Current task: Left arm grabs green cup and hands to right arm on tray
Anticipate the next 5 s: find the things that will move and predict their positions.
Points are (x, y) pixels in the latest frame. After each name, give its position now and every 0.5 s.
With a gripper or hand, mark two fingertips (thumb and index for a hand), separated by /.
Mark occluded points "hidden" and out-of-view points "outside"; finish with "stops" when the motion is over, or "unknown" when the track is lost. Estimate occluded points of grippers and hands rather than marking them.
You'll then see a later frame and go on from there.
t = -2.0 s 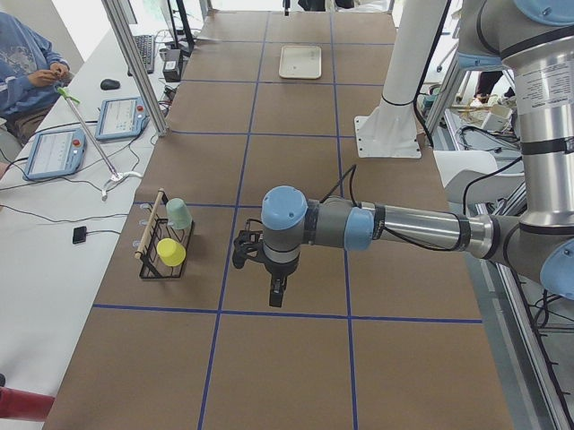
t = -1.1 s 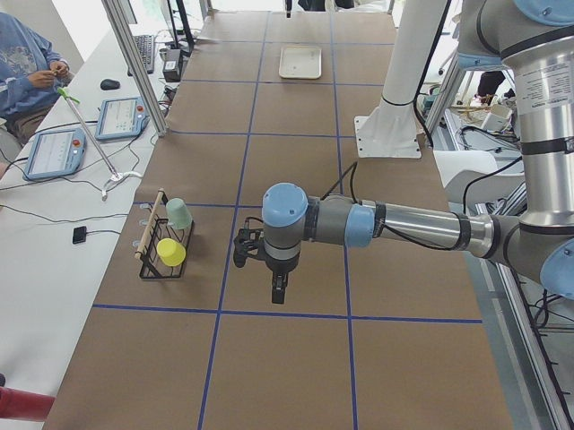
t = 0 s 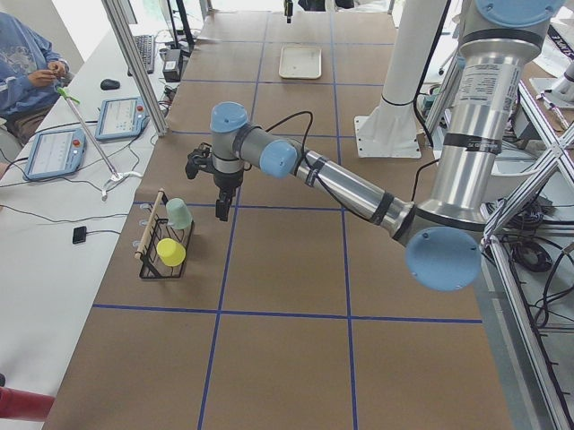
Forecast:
robot's left gripper: (224, 220)/(232, 197) (202, 201)/(210, 183) (182, 204)/(191, 187) (177, 213)/(185, 196) (174, 214)/(181, 197) (173, 217)/(181, 200) (175, 217)/(182, 201) (176, 214)/(183, 199) (176, 215)/(182, 200) (174, 216)/(181, 202) (173, 211)/(179, 198)

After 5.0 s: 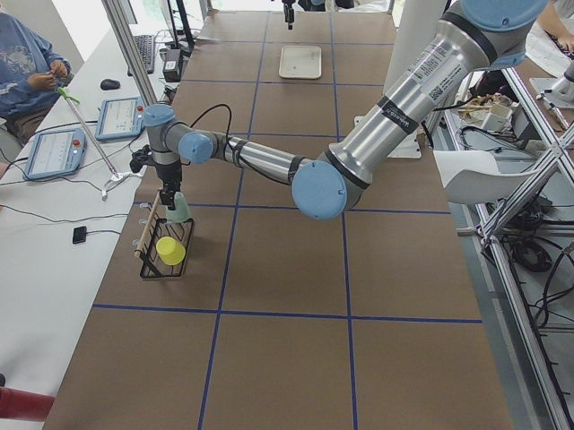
pale green cup: (178, 207) (196, 177) (215, 148) (228, 126) hidden hidden hidden (270, 44) (277, 39) (284, 34) (287, 32)
robot's left gripper: (173, 210)/(178, 198) (174, 185)/(179, 171) (201, 155)/(205, 141) (236, 117)/(235, 102) (251, 87)/(246, 70) (257, 72)/(247, 55) (267, 61)/(253, 47) (276, 55)/(259, 47) (283, 45)/(265, 40) (292, 41)/(273, 36) (295, 42)/(277, 38)
robot's right gripper: (291, 30)/(288, 23) (291, 31)/(288, 24) (287, 34)/(283, 27) (275, 40)/(272, 34) (270, 54)/(270, 50) (272, 51)/(275, 55) (278, 41)/(283, 51) (290, 37)/(297, 54) (291, 33)/(298, 54) stops

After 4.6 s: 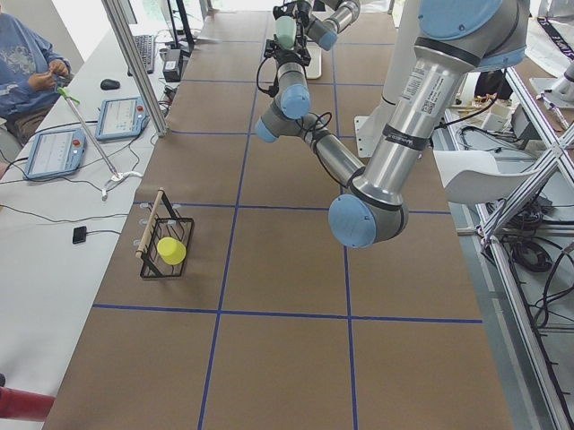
robot's left gripper: (293, 41)/(275, 37) (296, 42)/(278, 37) (299, 40)/(280, 35) (300, 40)/(282, 36) (303, 43)/(282, 38) (306, 48)/(280, 42) (306, 61)/(282, 52) (294, 81)/(275, 63) (283, 98)/(267, 77) (278, 101)/(263, 79) (277, 101)/(262, 80)
robot's right gripper: (290, 33)/(298, 54) (291, 32)/(298, 54) (293, 34)/(299, 52) (296, 38)/(299, 47) (298, 41)/(298, 42) (298, 40)/(299, 41) (295, 40)/(296, 41) (285, 47)/(285, 47) (276, 36)/(276, 37) (277, 38)/(277, 38) (288, 42)/(288, 42)

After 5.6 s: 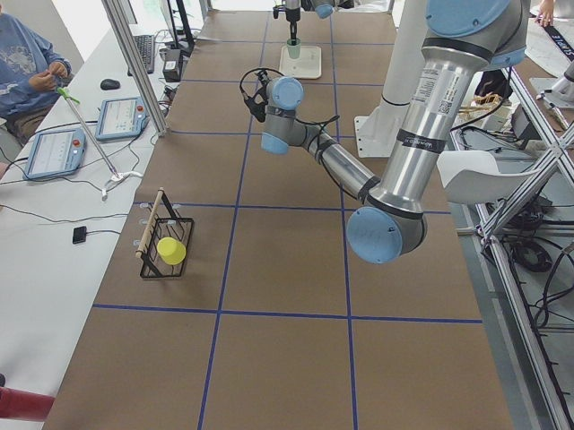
robot's left gripper: (277, 101)/(262, 79) (277, 101)/(262, 79) (277, 100)/(262, 79) (277, 100)/(262, 79) (273, 108)/(258, 86) (253, 152)/(244, 128) (231, 221)/(233, 195) (249, 280)/(260, 254) (272, 296)/(282, 266) (284, 300)/(292, 269) (288, 297)/(295, 266)
robot's right gripper: (294, 46)/(294, 45) (295, 47)/(295, 47) (296, 49)/(296, 49) (295, 50)/(296, 46) (292, 35)/(293, 28) (287, 22)/(287, 15) (283, 18)/(282, 11) (284, 20)/(282, 12) (283, 17)/(280, 9) stops

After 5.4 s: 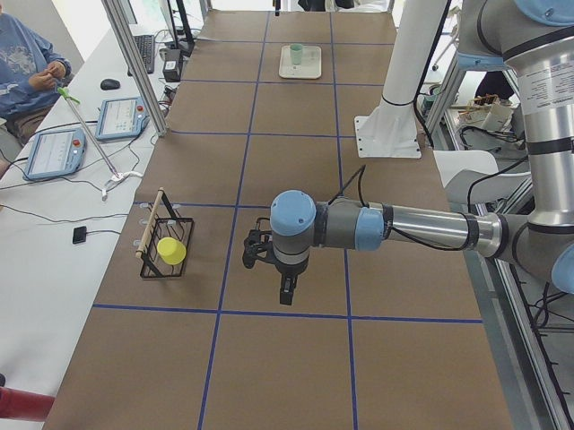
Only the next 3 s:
human hand on the right: (50, 69)/(55, 75) (50, 68)/(54, 74) (50, 68)/(54, 74) (55, 70)/(60, 75) (60, 71)/(65, 76) (61, 70)/(67, 75) (64, 70)/(71, 73)

